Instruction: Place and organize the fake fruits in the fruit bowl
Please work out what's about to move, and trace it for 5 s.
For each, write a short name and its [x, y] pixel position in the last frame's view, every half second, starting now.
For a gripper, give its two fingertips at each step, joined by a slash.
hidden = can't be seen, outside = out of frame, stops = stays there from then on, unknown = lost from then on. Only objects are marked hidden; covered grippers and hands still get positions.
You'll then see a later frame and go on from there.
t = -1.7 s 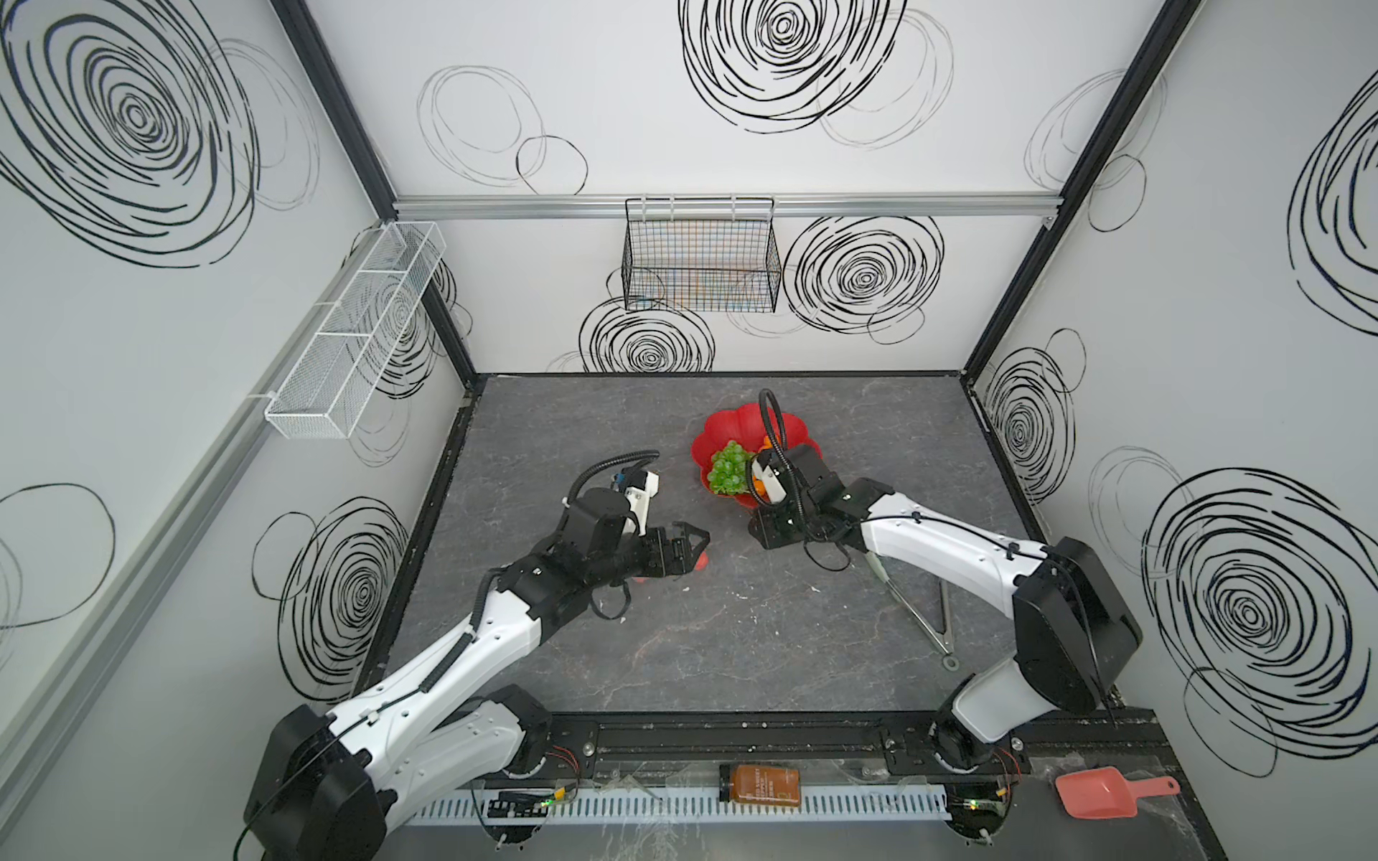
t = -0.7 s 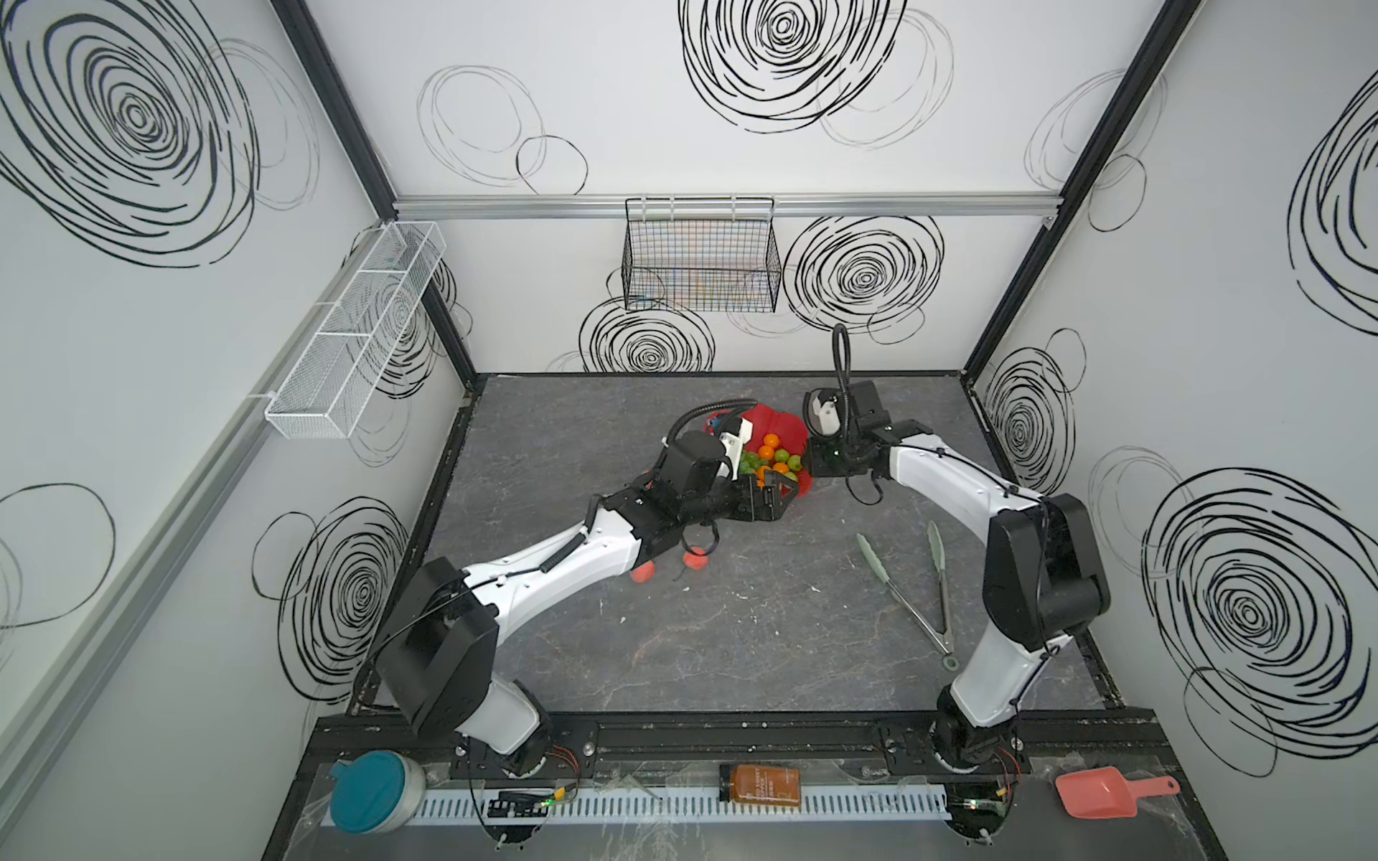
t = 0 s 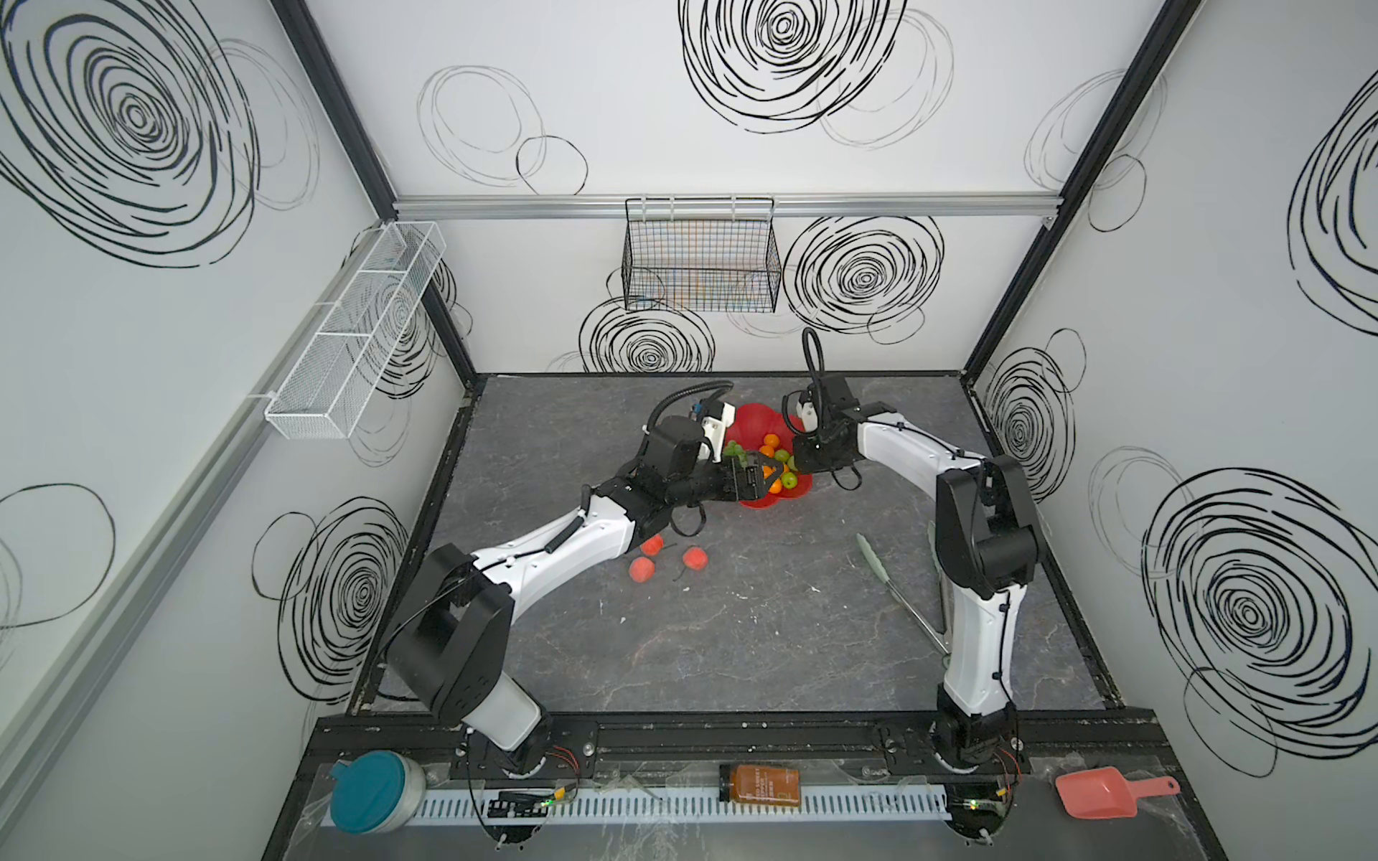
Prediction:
left gripper: [784, 463]/[775, 478] [755, 456]/[748, 471] [727, 449]/[721, 464] [674, 484]/[665, 502] [648, 509]/[642, 526] [633, 522]/[627, 541] [627, 527]/[621, 546] [629, 525]/[623, 544] [632, 522]/[625, 542] stops
right gripper: [792, 463]/[792, 446] [792, 459]/[792, 442] [792, 455]/[792, 437] [773, 469]/[773, 452] [725, 518]/[724, 500] [694, 549]/[697, 530] [679, 565]/[688, 545] [683, 569]/[694, 547] stops

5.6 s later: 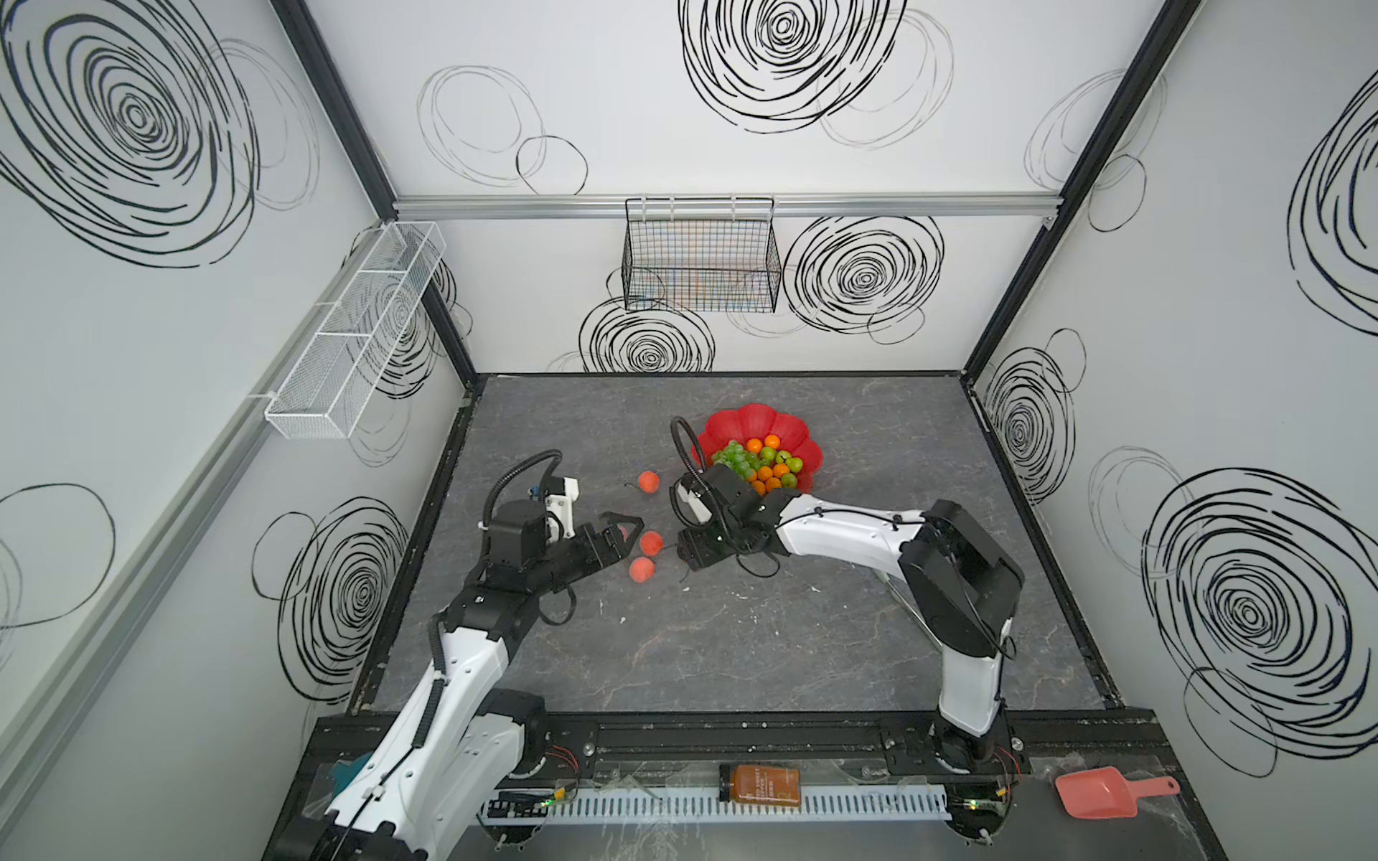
left gripper: [644, 519]/[637, 538] [645, 521]/[639, 539] [652, 522]/[646, 539] [683, 515]/[676, 533] [714, 509]/[706, 526] [738, 493]/[729, 510] [733, 441]/[726, 456] [728, 434]/[721, 449] [735, 442]/[727, 457] [735, 445]/[726, 461] [719, 443]/[713, 461]
right gripper: [680, 560]/[687, 542] [683, 564]/[689, 547] [691, 563]/[698, 546] [725, 537]/[730, 520] [759, 511]/[762, 494] [781, 482]/[783, 465] [754, 437]/[760, 424] [742, 427]/[754, 418] [743, 431]/[762, 425] [748, 428]/[765, 419] [760, 418]/[767, 403]

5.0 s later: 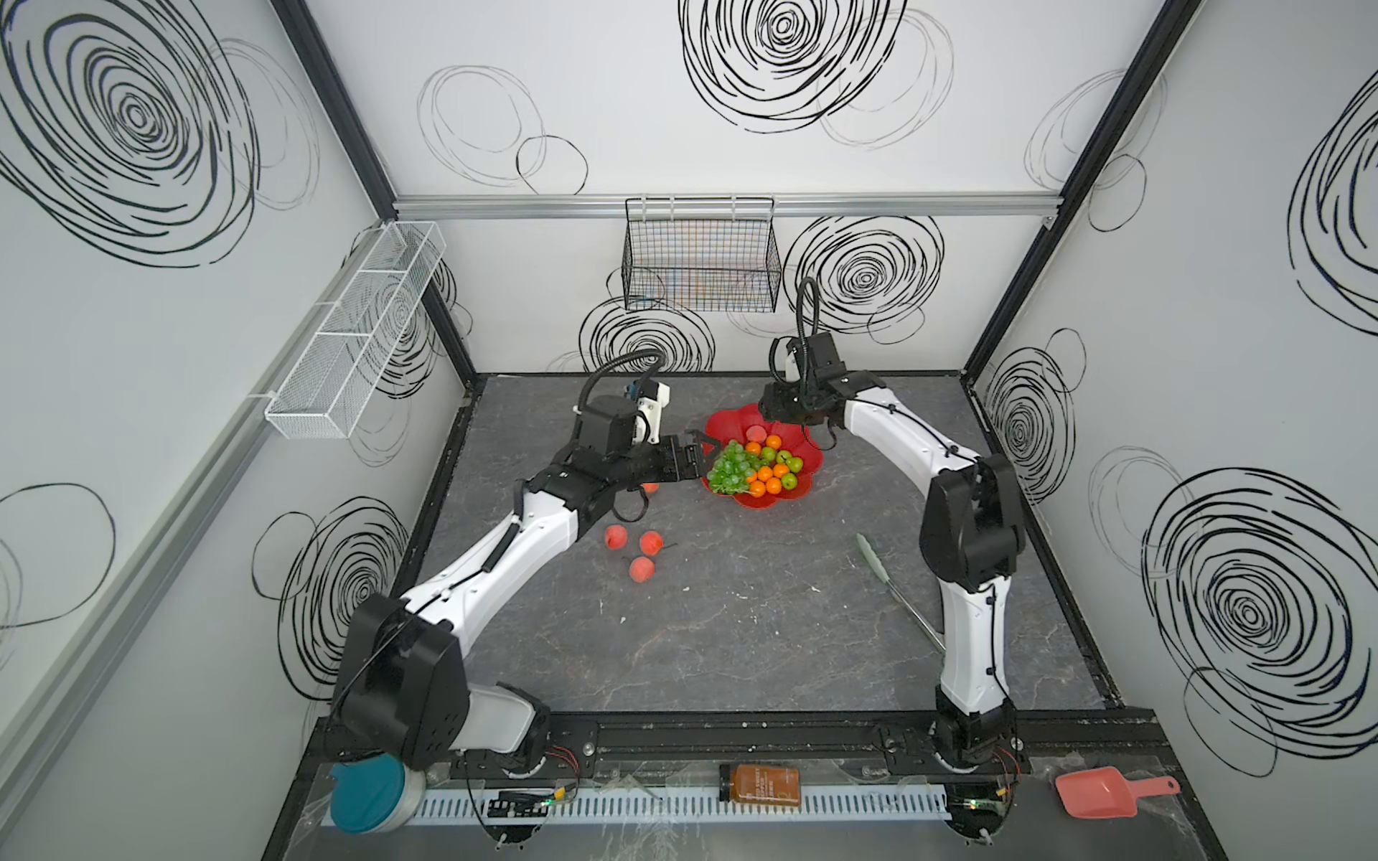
pinkish-red fake peach: [642, 570] [642, 570] [642, 570] [642, 570] hidden hidden hidden hidden hidden hidden [736, 540]
left gripper: [719, 443]/[713, 461] [640, 484]/[637, 504] [616, 523]/[618, 542] [590, 519]/[594, 538] [590, 518]/[593, 538] [590, 517]/[592, 538] [591, 517]/[593, 537] [595, 517]/[596, 536] [609, 517]/[608, 536] [645, 521]/[641, 541] [701, 534]/[694, 553]
right gripper: [760, 418]/[767, 403] [728, 480]/[730, 461] [676, 553]/[678, 534] [663, 583]/[665, 562] [648, 584]/[653, 562] [632, 585]/[640, 562] [627, 583]/[639, 562] [629, 581]/[641, 563] [639, 581]/[649, 565] [668, 573]/[676, 557] [718, 553]/[723, 536]

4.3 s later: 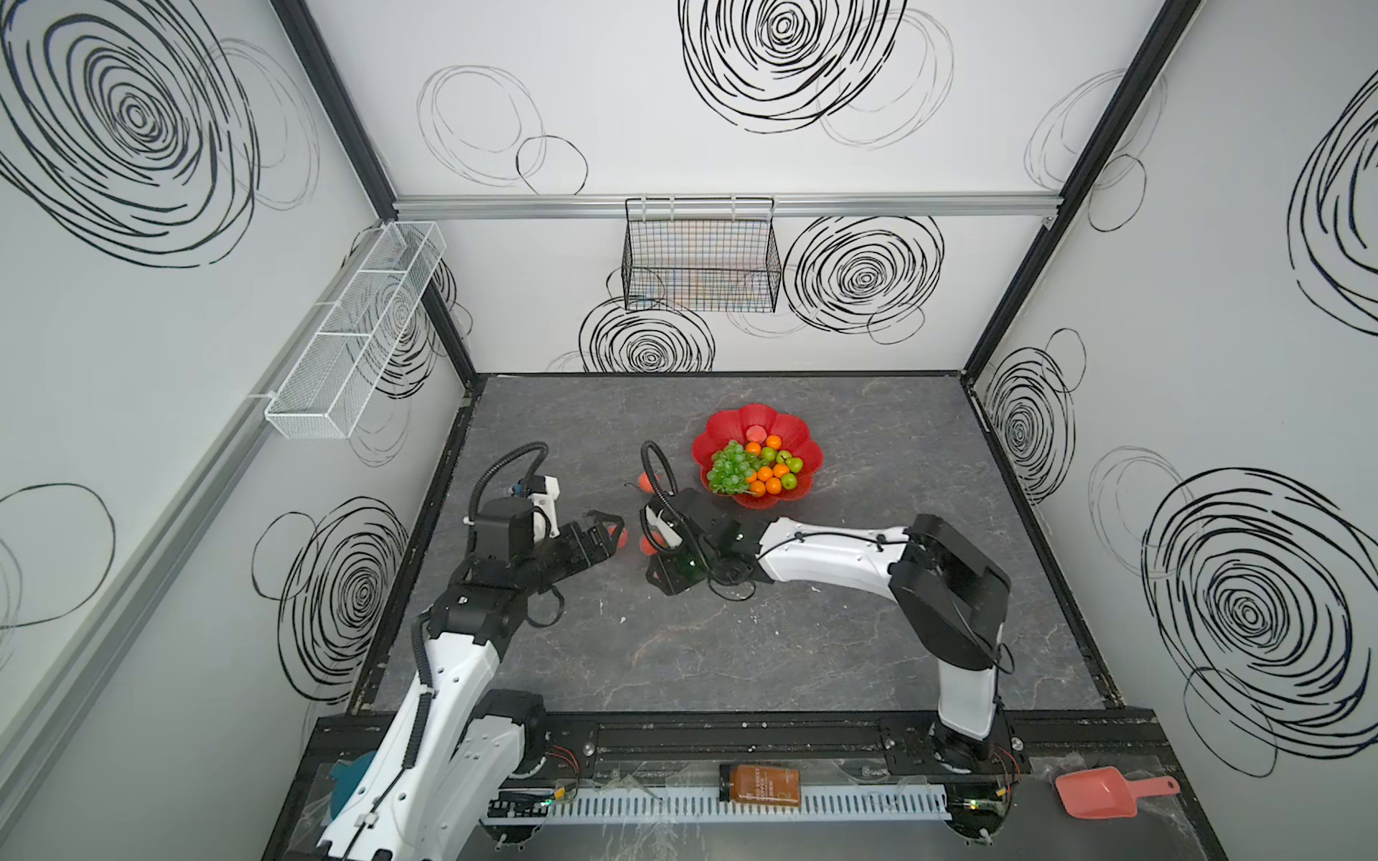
pinkish-red fake peach: hidden hidden [736, 540] hidden hidden hidden [736, 430] [736, 435] hidden hidden hidden
left gripper: [622, 517]/[620, 536] [679, 529]/[673, 548] [717, 520]/[709, 539] [729, 480]/[721, 498] [741, 440]/[733, 457] [733, 431]/[726, 448] [723, 430]/[717, 448] [718, 428]/[712, 445] [709, 434]/[702, 451] [694, 446]/[688, 465] [680, 458]/[674, 478]
right gripper: [648, 581]/[657, 566] [698, 561]/[704, 545] [734, 532]/[739, 516] [751, 491]/[755, 476] [761, 451]/[765, 436] [748, 431]/[754, 418] [730, 430]/[741, 419] [726, 433]/[741, 424] [722, 440]/[736, 430] [716, 449]/[726, 435] [710, 458]/[715, 441]

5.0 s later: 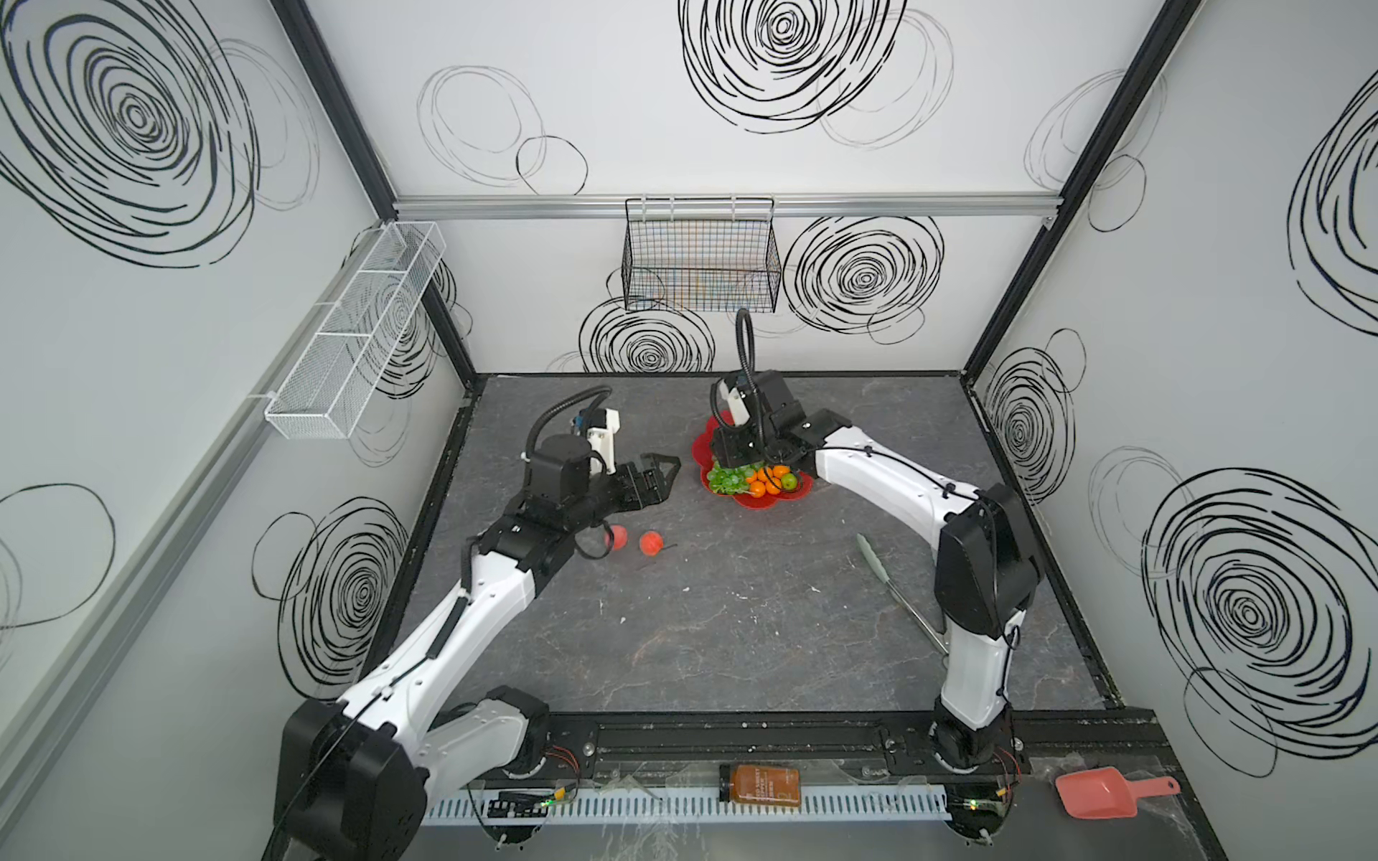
left gripper: [680, 458]/[674, 478] [637, 496]/[632, 516] [610, 518]/[605, 537] [609, 515]/[605, 534] [612, 512]/[607, 532] [622, 514]/[615, 534] [643, 519]/[634, 539] [664, 524]/[654, 544] [704, 530]/[693, 547] [743, 495]/[732, 512] [717, 446]/[710, 463]
right gripper: [710, 458]/[715, 441] [666, 514]/[669, 495] [638, 548]/[642, 528] [636, 551]/[646, 531] [639, 554]/[651, 536] [646, 552]/[656, 537] [659, 544]/[666, 528] [671, 536]/[676, 520] [708, 510]/[710, 493] [745, 458]/[749, 441] [726, 430]/[732, 415]

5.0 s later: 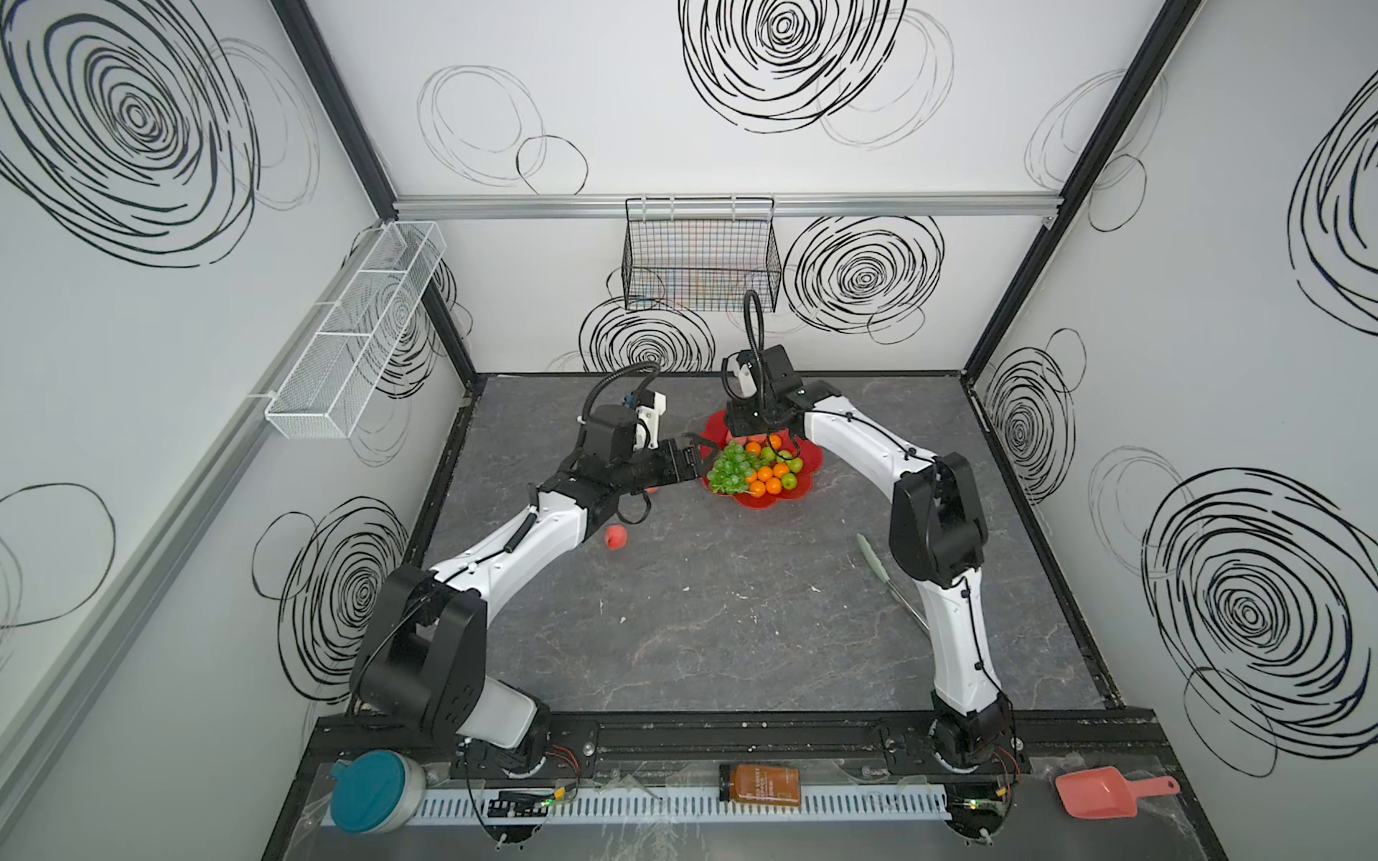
left gripper: [717, 446]/[710, 463] [704, 440]/[696, 457] [696, 437]/[687, 455] [698, 440]/[689, 457] [698, 442]/[689, 459] [679, 462]/[671, 480] [633, 501]/[629, 520] [592, 513]/[593, 535] [569, 511]/[571, 534] stops
right gripper: [726, 430]/[732, 415] [715, 437]/[727, 426] [708, 441]/[724, 433] [708, 438]/[724, 429] [707, 425]/[720, 414] [699, 440]/[707, 424] [672, 498]/[675, 478] [635, 533]/[639, 512] [609, 537]/[615, 516] [601, 549]/[614, 530] [606, 551]/[617, 533]

